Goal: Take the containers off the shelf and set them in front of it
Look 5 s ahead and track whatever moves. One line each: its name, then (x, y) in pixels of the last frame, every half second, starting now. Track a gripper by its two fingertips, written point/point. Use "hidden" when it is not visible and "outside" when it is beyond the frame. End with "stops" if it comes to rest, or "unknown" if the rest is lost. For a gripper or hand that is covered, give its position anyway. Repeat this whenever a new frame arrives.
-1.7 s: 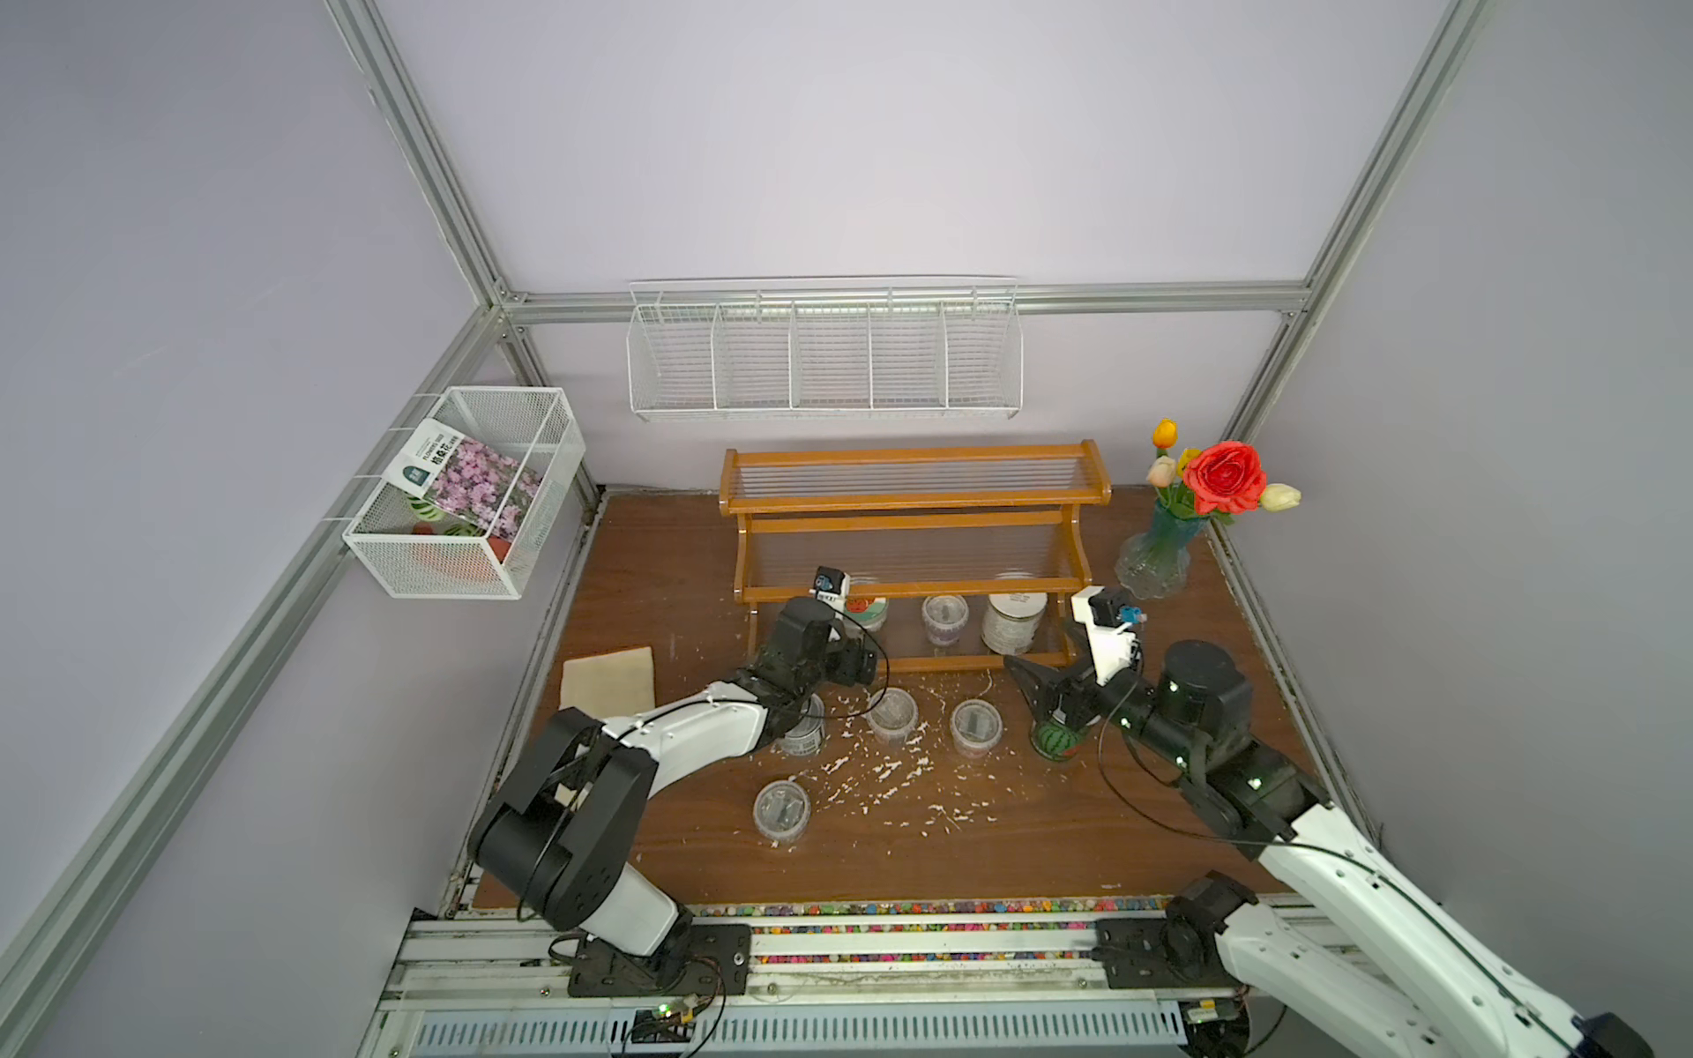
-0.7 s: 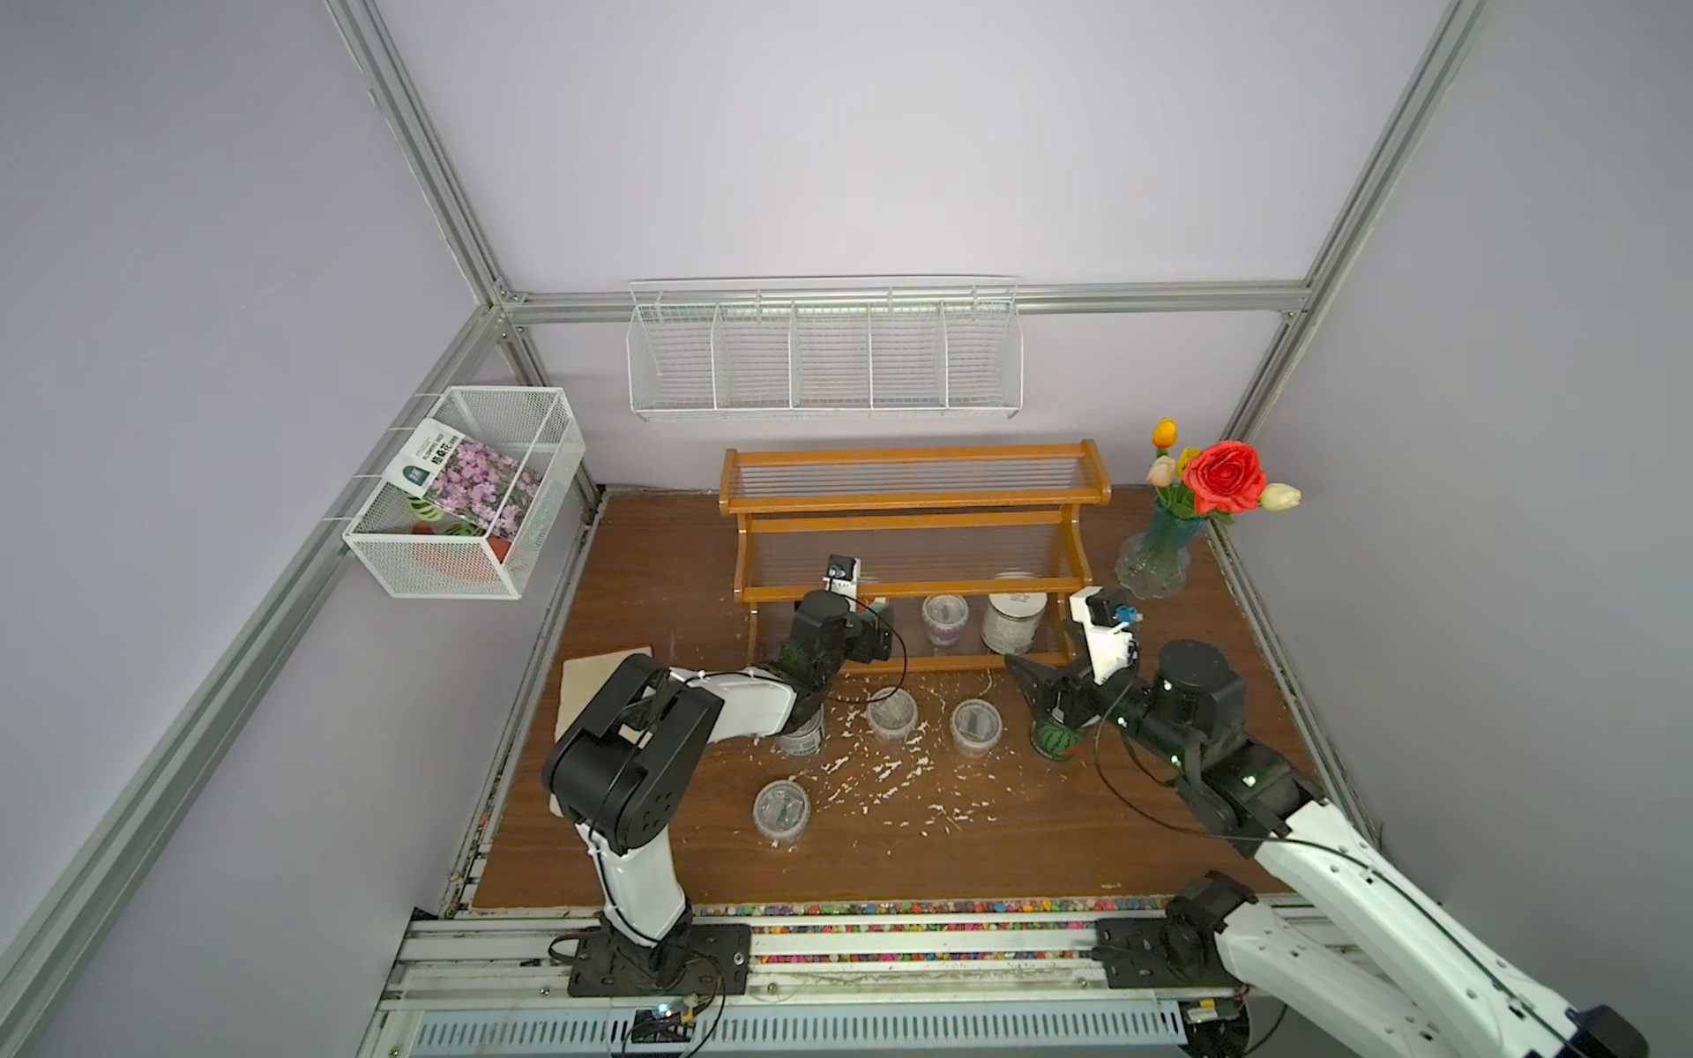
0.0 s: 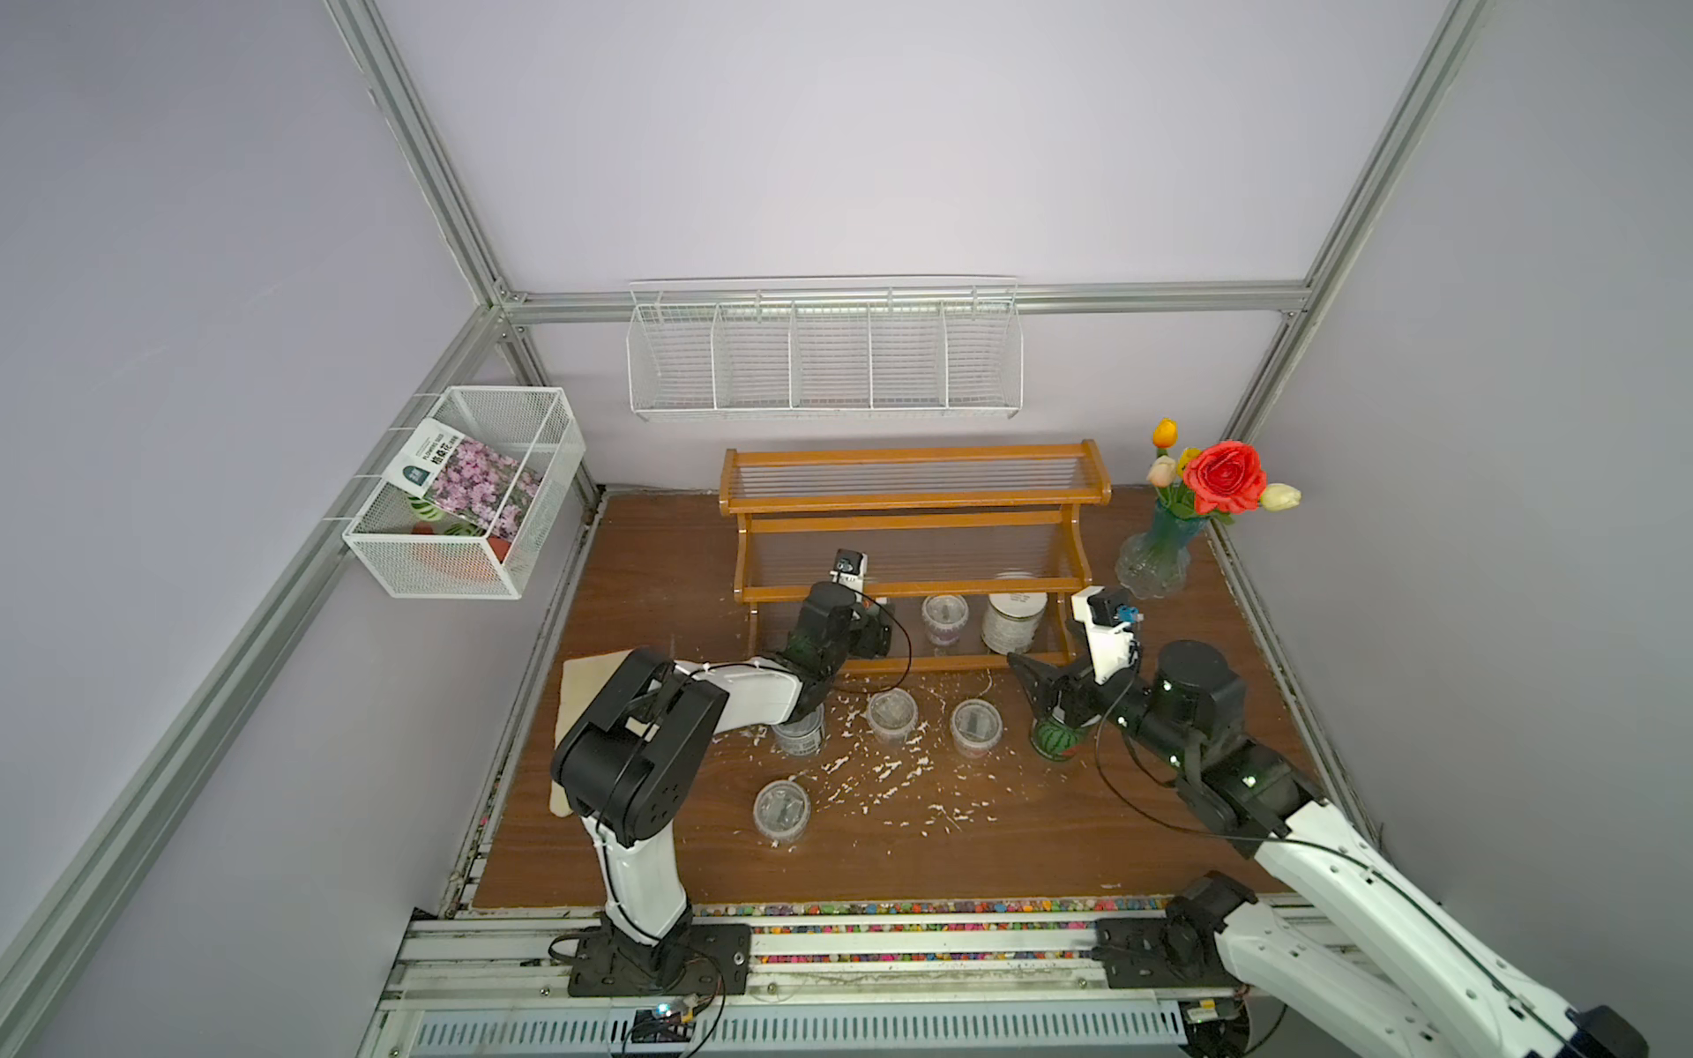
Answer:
jar with tomato-picture lid: (865, 608) (865, 615) (872, 632) (909, 731) (904, 780) (892, 799) stops
robot's left gripper: (842, 596)/(891, 609) (841, 611)/(890, 629) (847, 616)/(896, 642) (892, 697)/(942, 741) (870, 780)/(917, 823) (875, 768)/(923, 807) (864, 763)/(920, 805) (862, 730)/(921, 770) (811, 670)/(870, 697) (805, 663)/(863, 689) (800, 662)/(858, 688)
robot's right gripper: (1009, 655)/(1064, 625) (1009, 655)/(1064, 625) (1009, 659)/(1063, 628) (1007, 675)/(1059, 641) (1008, 682)/(1059, 646) (1008, 682)/(1059, 646) (1005, 684)/(1055, 648) (988, 675)/(1036, 643) (935, 679)/(988, 656) (919, 650)/(975, 638) (919, 621)/(974, 614)

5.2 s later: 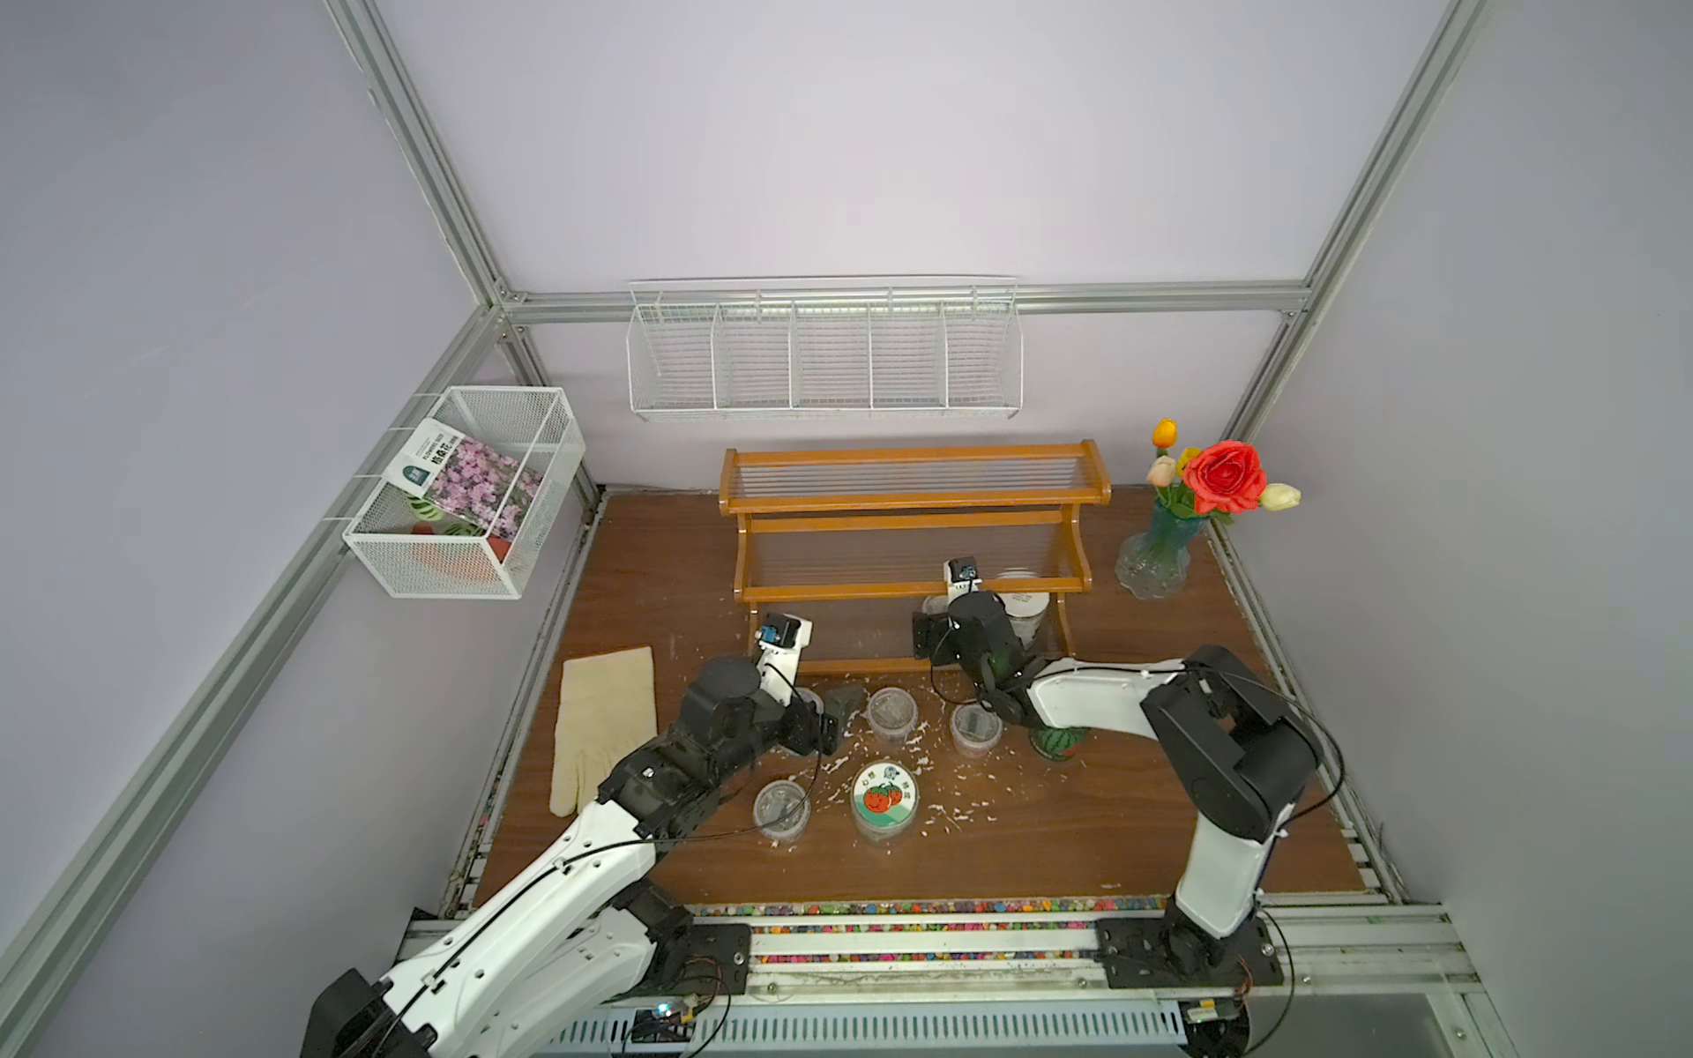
small clear plastic container: (944, 619) (942, 618) (939, 616) (935, 625) (949, 652) (969, 741) (989, 801) stops
robot's left gripper: (799, 665)/(857, 690) (795, 670)/(853, 696) (792, 674)/(850, 699) (799, 671)/(856, 698) (807, 671)/(862, 697) (821, 667)/(874, 696) (834, 662)/(885, 693) stops
robot's right gripper: (915, 614)/(969, 607) (917, 607)/(965, 600) (918, 609)/(959, 601) (915, 619)/(955, 608) (929, 650)/(969, 634) (941, 755)/(976, 718) (976, 826)/(1007, 787) (965, 818)/(998, 783) (957, 819)/(993, 782) (955, 798)/(1002, 754) (1008, 664)/(1068, 651)

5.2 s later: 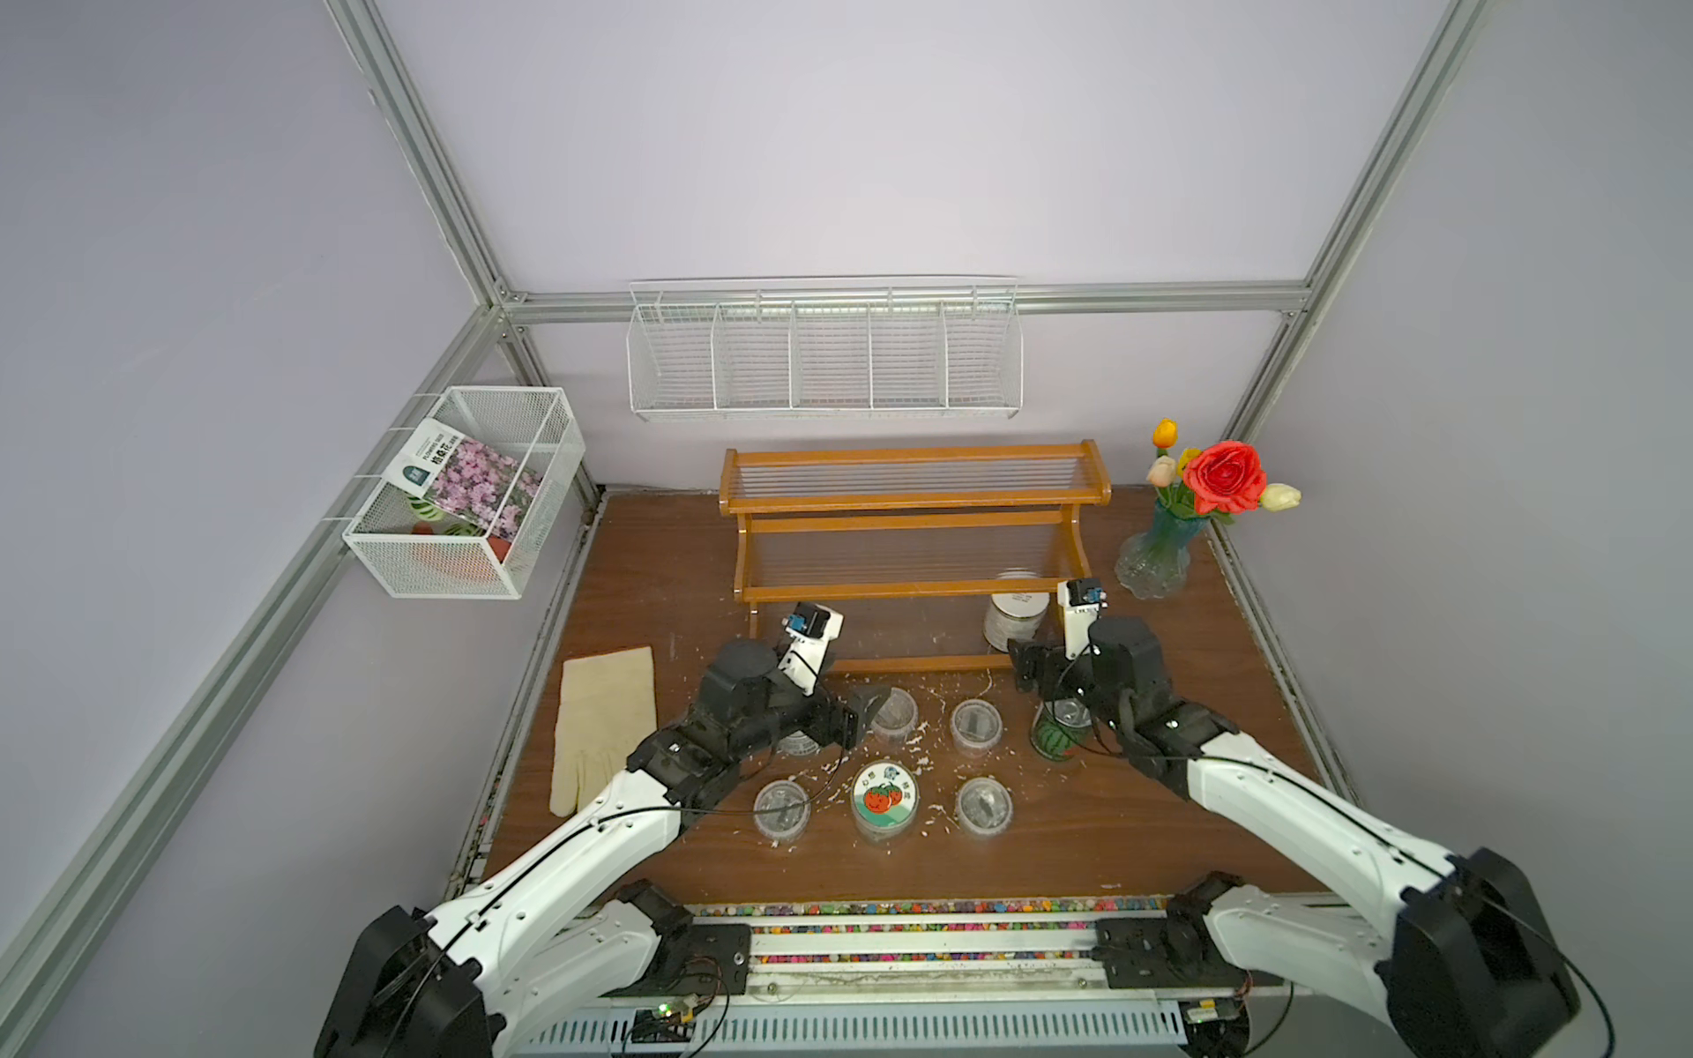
large white can: (1013, 614) (1013, 614) (1011, 610) (1009, 607) (999, 614) (980, 633) (973, 667) (999, 727) (1065, 775) (1071, 791) (1073, 792)
robot's left gripper: (836, 657)/(887, 689) (833, 656)/(885, 688) (826, 656)/(879, 687) (823, 654)/(876, 686) (822, 654)/(876, 685) (825, 652)/(878, 682) (828, 646)/(882, 676) (842, 651)/(891, 684) (877, 683)/(923, 724) (870, 676)/(918, 713) (849, 669)/(901, 702)
robot's right gripper: (1009, 641)/(1068, 635) (987, 623)/(1043, 618) (983, 606)/(1040, 603) (982, 595)/(1034, 594) (969, 606)/(1020, 600) (959, 632)/(1009, 619) (940, 663)/(989, 637) (974, 740)/(1027, 700) (1040, 791)/(1099, 765) (1045, 793)/(1106, 777) (1046, 789)/(1110, 776)

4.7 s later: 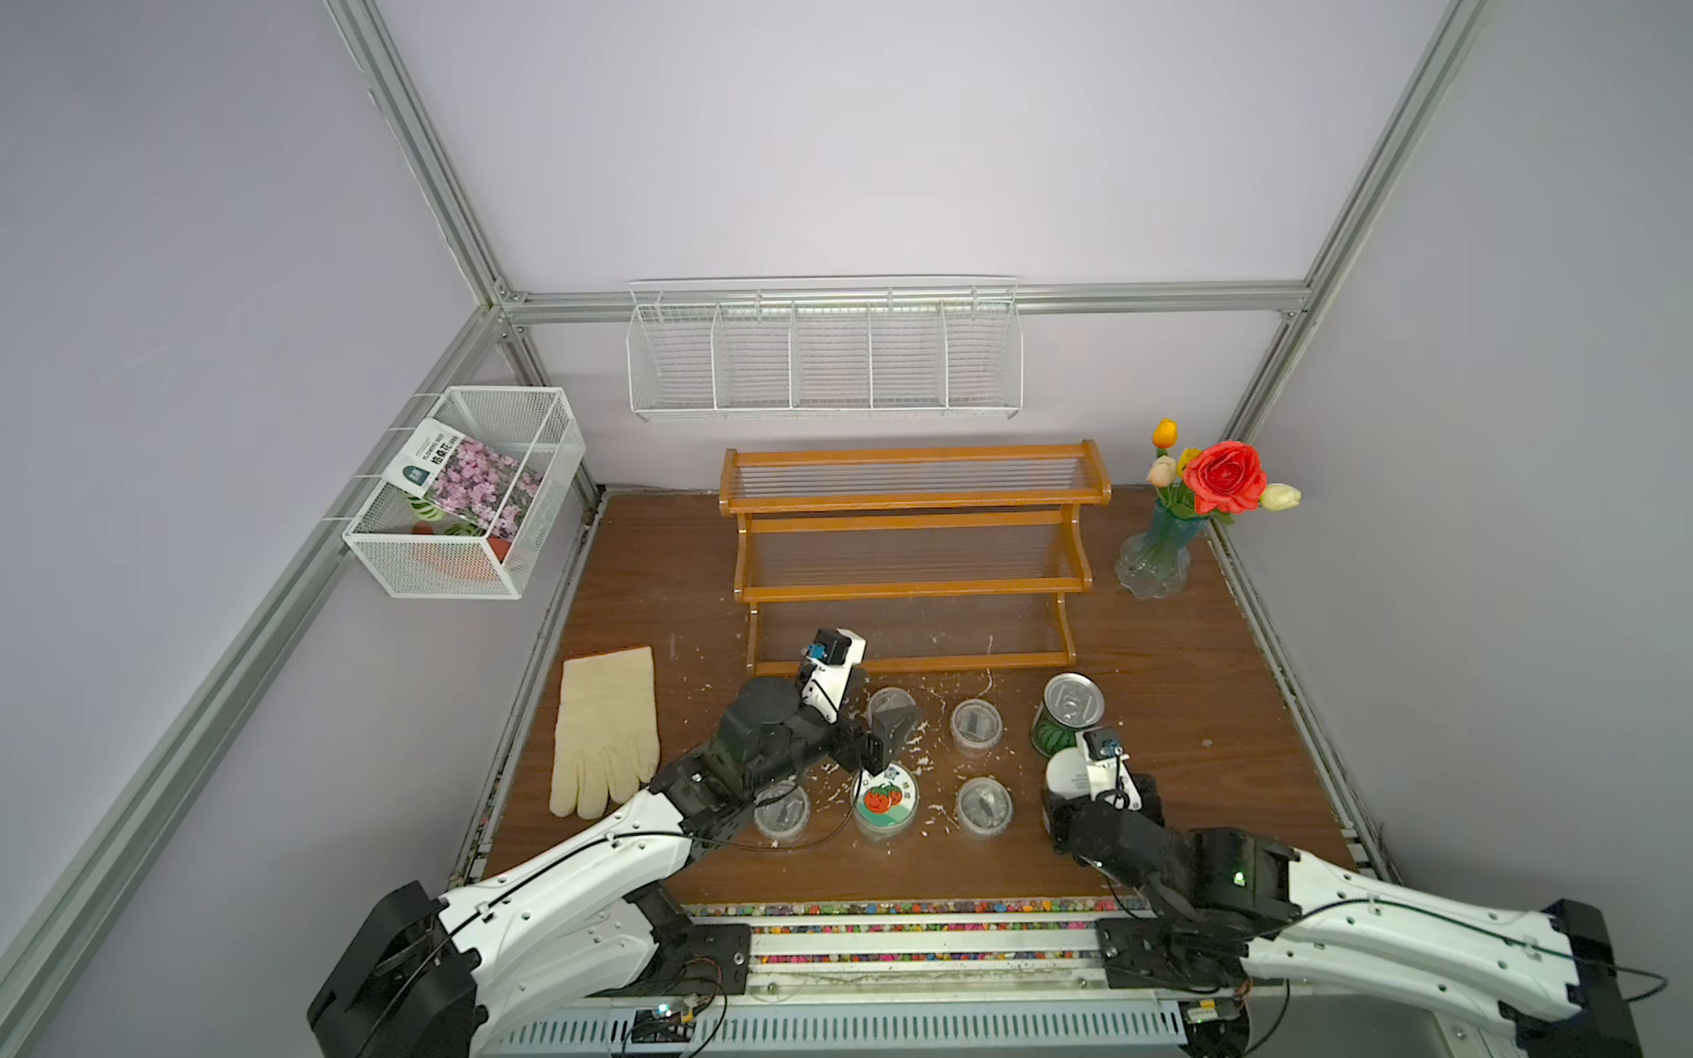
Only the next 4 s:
robot's left gripper: (865, 673)/(915, 710) (835, 664)/(888, 695) (808, 666)/(863, 695) (687, 657)/(752, 656) (642, 659)/(706, 642) (624, 634)/(688, 616) stops
robot's right gripper: (1046, 791)/(1106, 777) (1046, 789)/(1111, 776) (1041, 769)/(1109, 757) (1129, 676)/(1205, 689) (1143, 664)/(1207, 688) (1119, 625)/(1180, 639) (1116, 619)/(1177, 630) (1117, 616)/(1179, 626) (1100, 627)/(1160, 631)

